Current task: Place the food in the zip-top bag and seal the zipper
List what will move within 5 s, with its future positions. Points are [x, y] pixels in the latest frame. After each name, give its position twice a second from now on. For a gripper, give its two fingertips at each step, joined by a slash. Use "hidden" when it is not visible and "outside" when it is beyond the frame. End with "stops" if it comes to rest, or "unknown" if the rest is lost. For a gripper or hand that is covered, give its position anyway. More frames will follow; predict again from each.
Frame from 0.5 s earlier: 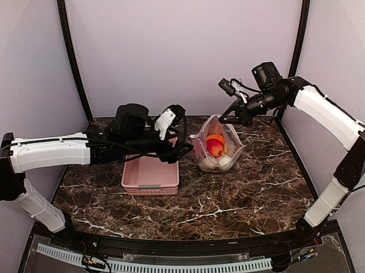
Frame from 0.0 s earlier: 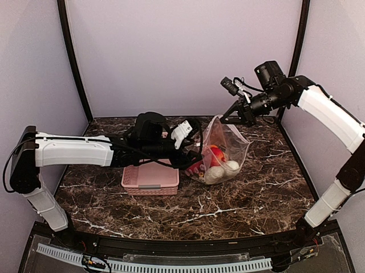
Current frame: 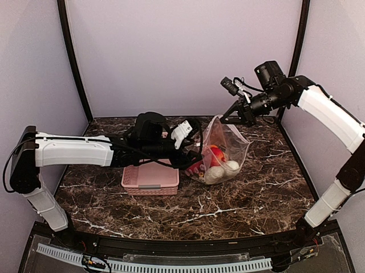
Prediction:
clear zip-top bag: [219, 154] [219, 151] [219, 148] [216, 149] [216, 150] [220, 151] [224, 151] stops
red spotted toy food: [195, 167] [194, 164] [194, 161] [193, 159] [193, 159] [196, 166] [198, 170] stops
white wrinkled toy vegetable: [214, 175] [213, 171] [211, 168] [211, 168] [211, 166] [217, 168] [220, 169] stops
white oblong toy vegetable: [230, 168] [229, 166] [228, 165] [229, 165] [229, 162] [235, 162] [238, 163] stops
robot's left gripper: [195, 144]/[204, 157] [205, 148]/[208, 152] [204, 139]/[205, 140] [204, 136]/[205, 137] [204, 137]/[204, 137] [188, 126]/[197, 137] [195, 131]/[204, 137] [204, 124]/[209, 129] [209, 126]/[211, 129] [209, 126]/[210, 128] [207, 126]/[207, 127]
robot's right gripper: [221, 121]/[221, 121] [221, 123]/[222, 121] [233, 119]/[235, 111] [232, 154]/[231, 144] [230, 151]/[230, 150] [231, 136]/[231, 136] [230, 139]/[230, 138] [229, 138]/[230, 138] [229, 137]/[229, 137] [230, 134]/[230, 133] [230, 132]/[231, 132]

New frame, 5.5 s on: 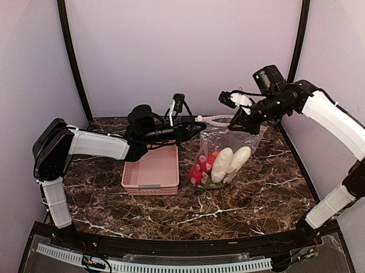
clear zip-top bag: [226, 150] [226, 154] [227, 157] [228, 156] [228, 156] [225, 155] [223, 153] [221, 152] [221, 151] [224, 143] [227, 137]
red spotted toy food: [198, 170] [197, 171] [197, 172] [197, 172] [197, 172] [196, 171] [196, 170] [195, 169] [195, 169] [200, 160] [211, 143]
white wrinkled toy vegetable: [221, 165] [221, 170] [222, 173] [222, 172] [222, 172] [220, 170] [219, 168] [218, 167] [218, 167] [221, 155] [224, 146]
white oblong toy vegetable: [239, 159] [239, 164] [241, 167] [241, 167] [241, 167] [239, 164] [238, 162] [237, 159] [237, 158] [238, 150] [241, 145]
orange toy fruit: [216, 157] [216, 158] [216, 158] [216, 158] [216, 158] [216, 158] [215, 157] [214, 157] [214, 157] hidden [228, 135]
robot's left gripper: [205, 127]/[205, 127] [212, 137]/[212, 137] [211, 137]/[211, 137] [211, 136]/[211, 136] [211, 136]/[211, 136] [204, 132]/[204, 132] [199, 128]/[199, 128] [197, 128]/[197, 128] [196, 127]/[196, 127] [202, 114]/[202, 114] [202, 112]/[202, 113]
robot's right gripper: [230, 128]/[231, 125] [214, 122]/[215, 114] [210, 128]/[209, 121] [207, 132]/[207, 127] [207, 131]/[207, 129] [216, 129]/[216, 127] [241, 129]/[241, 127] [254, 130]/[254, 129] [262, 132]/[262, 131] [260, 121]/[261, 119] [260, 112]/[260, 111]

